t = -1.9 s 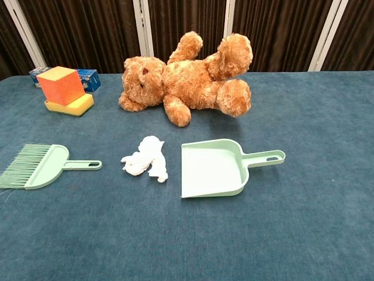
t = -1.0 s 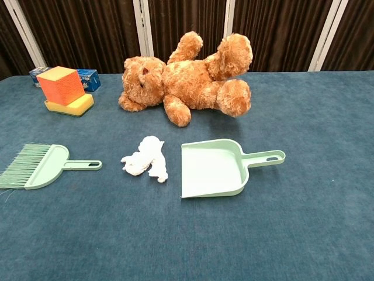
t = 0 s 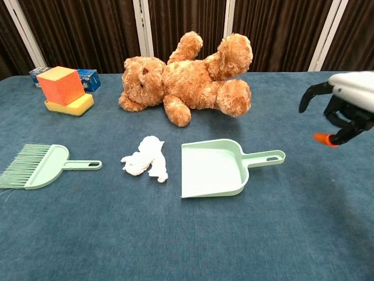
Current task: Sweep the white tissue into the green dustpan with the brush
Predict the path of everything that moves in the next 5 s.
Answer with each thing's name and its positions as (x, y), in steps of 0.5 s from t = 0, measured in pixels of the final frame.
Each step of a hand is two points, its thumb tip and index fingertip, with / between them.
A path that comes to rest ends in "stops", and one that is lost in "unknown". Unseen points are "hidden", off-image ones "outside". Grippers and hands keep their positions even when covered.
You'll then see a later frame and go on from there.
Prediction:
green dustpan: (220, 167) (220, 167) (220, 167) (220, 167) (219, 166) (219, 163) (223, 163) (227, 164) (230, 163) (232, 162) (234, 162)
left robot hand: outside outside outside outside outside outside (0, 132)/(8, 100) (29, 144)/(37, 120) (61, 160)/(70, 143) (67, 170)/(75, 154) (74, 175)/(79, 162)
right robot hand: (314, 136)/(301, 112) (280, 157)/(269, 134) (278, 165)/(268, 145) (274, 170)/(267, 152) (270, 168)/(266, 153) (271, 163)/(267, 150) (274, 162)/(270, 148) (276, 163)/(273, 150) (279, 163)/(275, 149) (281, 162)/(277, 149) (282, 164)/(279, 151)

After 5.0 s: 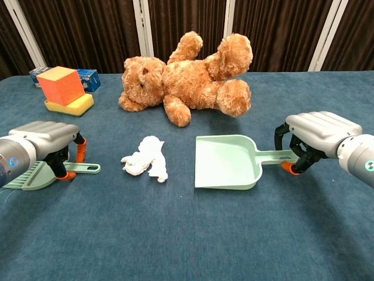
green dustpan: (234, 162) (230, 164) (229, 165) (229, 166) (229, 166) (231, 167) (231, 167) (233, 167) (232, 169) stops
green hand brush: (41, 167) (59, 153) (95, 147) (131, 144) (167, 143) (184, 129) (168, 114) (171, 131) (201, 145) (220, 136) (200, 99)
crumpled white tissue: (147, 159) (147, 159) (147, 159) (151, 159) (174, 157) (198, 154) (195, 156) (197, 156) (213, 167) (218, 172) (216, 172)
left robot hand: (74, 175)/(79, 162) (87, 153)/(90, 139) (118, 140)/(119, 125) (151, 132)/(151, 115) (185, 126)/(184, 111) (194, 107)/(193, 93) (173, 96)/(175, 81) (183, 116)/(185, 103) (216, 127)/(218, 113) (229, 116)/(231, 101) (202, 75)/(205, 61)

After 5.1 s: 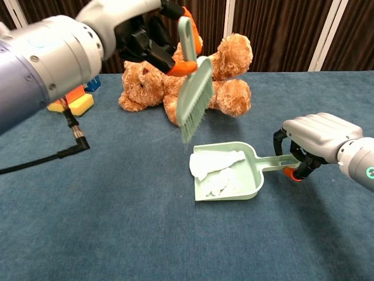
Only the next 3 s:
green hand brush: (195, 91) (141, 77) (76, 87) (9, 116) (11, 153) (25, 164) (38, 174)
left robot hand: (196, 66)/(199, 52) (143, 33)/(148, 33) (82, 52)/(87, 52) (23, 100)/(40, 83) (19, 128)/(66, 65) (15, 99)/(43, 28) (0, 79)/(18, 9)
right robot hand: (285, 170)/(279, 156) (296, 160)/(273, 122) (316, 145)/(292, 106) (322, 140)/(297, 99) (329, 135)/(304, 94) (348, 116)/(326, 72) (366, 105)/(347, 60)

